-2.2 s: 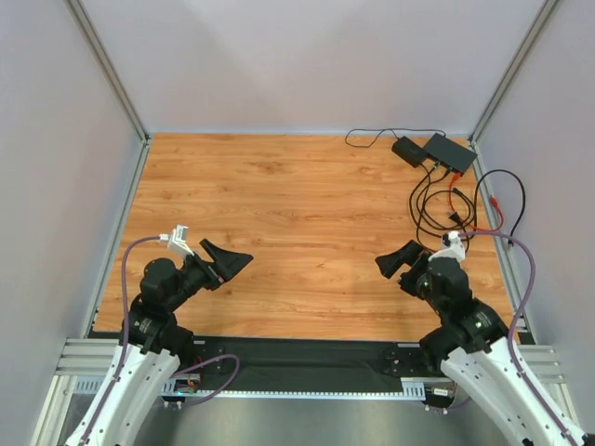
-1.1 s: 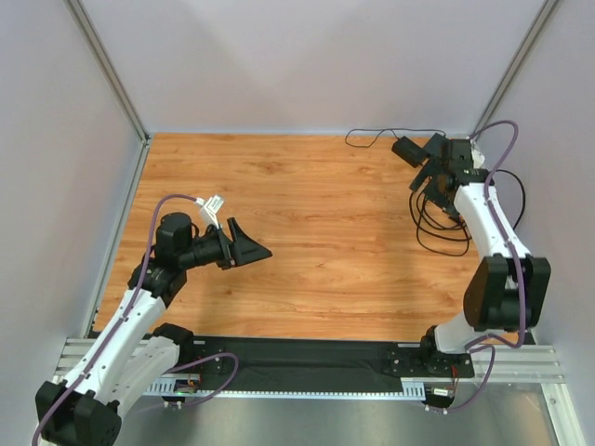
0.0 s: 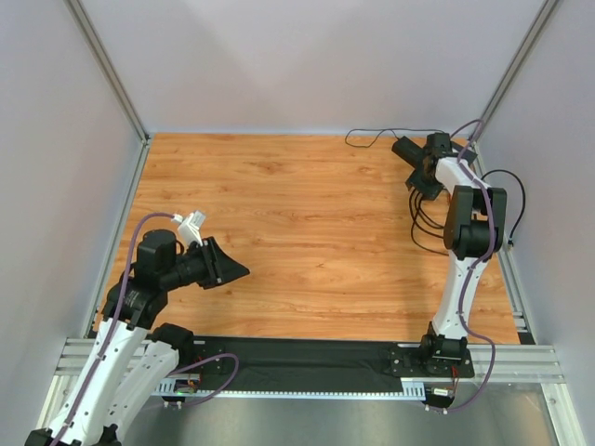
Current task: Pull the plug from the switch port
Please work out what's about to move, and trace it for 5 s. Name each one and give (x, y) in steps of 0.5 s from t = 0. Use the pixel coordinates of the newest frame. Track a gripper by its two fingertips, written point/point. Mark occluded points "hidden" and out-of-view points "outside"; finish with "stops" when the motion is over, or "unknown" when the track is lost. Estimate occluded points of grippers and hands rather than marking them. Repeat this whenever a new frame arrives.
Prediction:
black network switch: (450, 152) (447, 156) (434, 168) (420, 179) (420, 179) (420, 179) (420, 179) (420, 179) (417, 182) (407, 193) (403, 201)
black power adapter: (409, 151) (406, 152) (395, 156) (381, 160) stops
red ethernet cable: (474, 210) (469, 214) (456, 226) (446, 238) (447, 239) (447, 241) (447, 241) (447, 241) (447, 243) (446, 250) (444, 257)
black power cord: (435, 221) (413, 220) (390, 226) (376, 234) (376, 234) (376, 234) (376, 234) (376, 234) (376, 235) (377, 242) (377, 249)
long black ethernet cable: (468, 204) (462, 210) (447, 225) (435, 235) (435, 235) (435, 235) (435, 235) (435, 235) (435, 238) (434, 250) (433, 258)
short black ethernet cable: (439, 203) (430, 206) (409, 219) (393, 232) (393, 232) (393, 232) (393, 232) (393, 232) (394, 236) (393, 250) (391, 259)
robot's left gripper: (243, 271)/(248, 270) (243, 257)/(245, 256) (262, 241)/(263, 240) (292, 233)/(294, 232) (338, 184)/(341, 183) (377, 162)/(382, 162) (381, 171)/(385, 171) (372, 185)/(377, 185) (371, 188)/(377, 189) (377, 193)/(383, 194) (378, 210)/(383, 208)
robot's right gripper: (412, 190)/(424, 198) (405, 198)/(408, 200) (378, 212)/(378, 212) (362, 215)/(379, 223) (395, 179)/(412, 192) (433, 172)/(446, 187) (439, 160)/(454, 174) (423, 155)/(438, 167) (413, 160)/(426, 170) (403, 169)/(415, 179) (401, 177)/(412, 189)

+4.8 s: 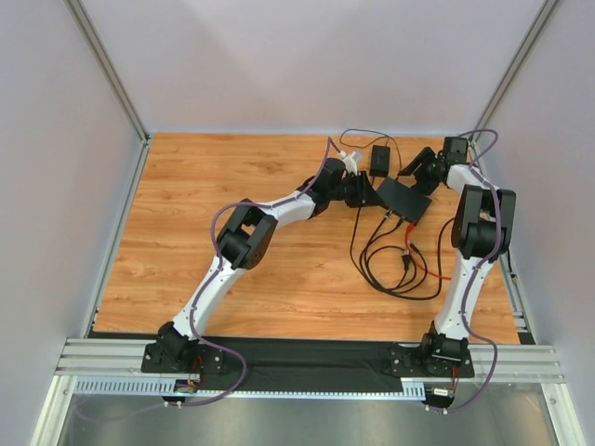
black network switch: (403, 200) (401, 203) (401, 203) (401, 203) (400, 202) (399, 201) (397, 200) (395, 198) (395, 198) (390, 196) (390, 196)
robot's left gripper: (378, 203)/(383, 202) (377, 214)/(383, 211) (381, 217)/(387, 214) (381, 218)/(387, 215) (381, 219)/(387, 215) (386, 220)/(391, 215) (386, 217)/(391, 211) (383, 213)/(386, 209) (383, 211)/(385, 209) stops
robot's right gripper: (400, 175)/(411, 187) (406, 183)/(421, 195) (411, 199)/(427, 211) (411, 204)/(428, 216) (411, 203)/(425, 215) (409, 201)/(422, 213) (409, 200)/(421, 212) (408, 199)/(420, 211) (408, 199)/(419, 210) (405, 197)/(416, 208) (403, 197)/(416, 209)

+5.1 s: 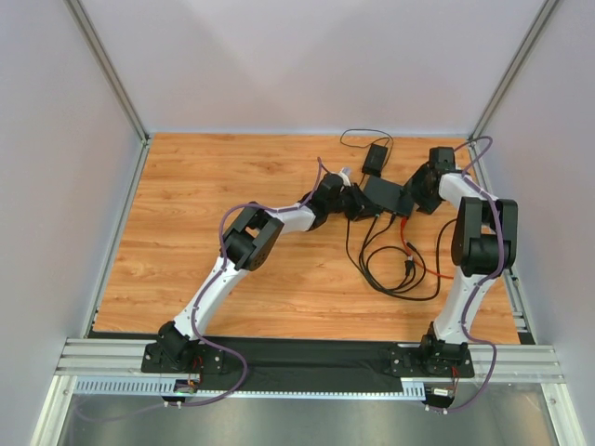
robot's right gripper: (404, 197)/(419, 209) (395, 201)/(410, 206) (391, 192)/(399, 194) (388, 194)/(395, 196) (387, 190)/(393, 192) (384, 194)/(392, 196) (383, 195)/(391, 197) (382, 197)/(390, 199) (383, 198)/(393, 201) (387, 200)/(406, 206) (386, 208)/(404, 212)

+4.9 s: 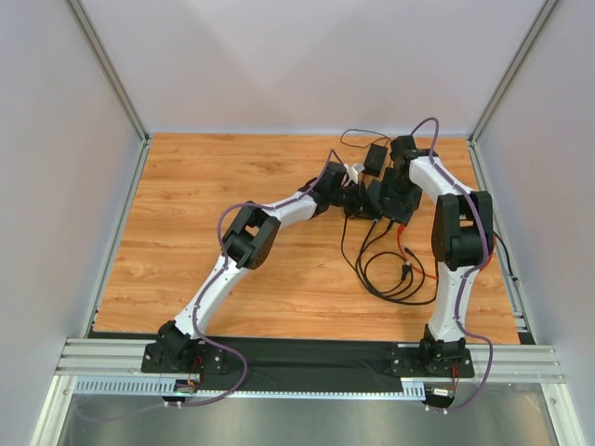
robot's left gripper: (378, 218)/(380, 217) (377, 220)/(379, 219) (372, 223)/(377, 222) (359, 219)/(369, 219) (377, 190)/(380, 191) (380, 209)/(383, 209) stops
robot's right gripper: (386, 208)/(406, 212) (384, 204)/(395, 208) (380, 205)/(393, 209) (381, 201)/(398, 207) (399, 209)/(415, 218) (400, 228)/(408, 238) (398, 224)/(402, 233) (400, 227)/(403, 235) (400, 227)/(402, 233) stops

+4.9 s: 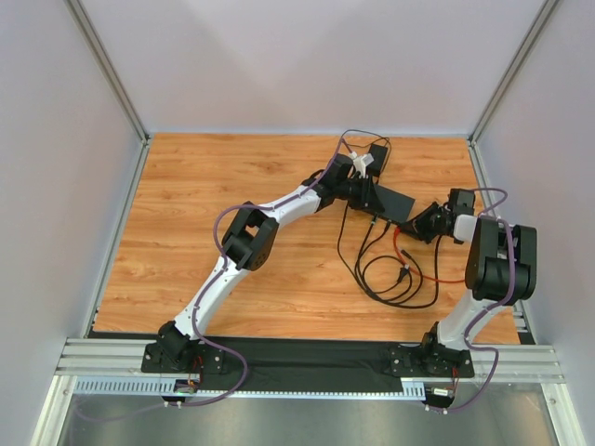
red ethernet cable: (442, 263) (441, 262) (441, 262) (441, 262) (441, 264) (441, 266) (425, 236) (400, 195) (391, 163) (333, 177) (274, 187)
robot's left gripper: (381, 210)/(384, 210) (381, 211)/(384, 210) (381, 211)/(384, 210) (381, 211)/(384, 211) (382, 212)/(384, 211) (382, 212)/(384, 211) (364, 213)/(371, 213) (321, 185)/(329, 187) (281, 181)/(291, 181) (226, 175)/(241, 172) (200, 183)/(215, 177)
robot's right gripper: (400, 228)/(401, 230) (395, 234)/(396, 234) (398, 235)/(402, 240) (388, 229)/(397, 234) (398, 238)/(399, 238) (393, 243)/(393, 243) (404, 192)/(404, 192) (417, 141)/(417, 141) (425, 118)/(425, 118) (355, 132)/(355, 132) (276, 136)/(276, 136)

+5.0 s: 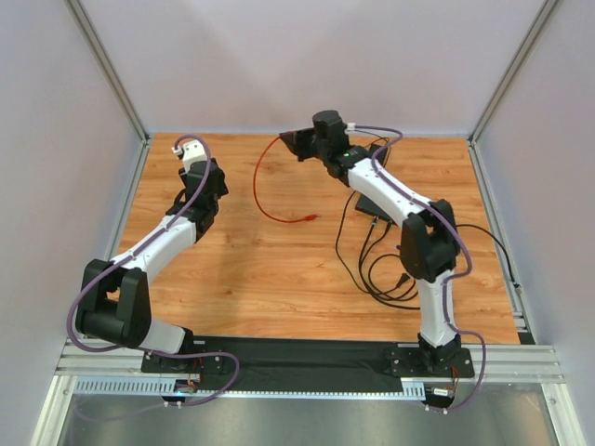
red ethernet cable: (275, 187) (256, 193) (254, 192) (246, 189) stops
robot's left gripper: (201, 184)/(216, 179) (198, 181)/(213, 175) (239, 174)/(251, 172) (337, 185)/(343, 186) (371, 201)/(376, 202) (375, 200)/(378, 200) (372, 204)/(376, 203) stops
robot's right gripper: (284, 136)/(284, 136) (257, 154)/(260, 165) (305, 152)/(315, 161) (385, 195)/(395, 204) (401, 221)/(406, 227) (400, 229)/(402, 232) (400, 235)/(402, 239) (392, 242)/(394, 246) (392, 226)/(395, 235) (389, 220)/(391, 227) (388, 220)/(389, 226)

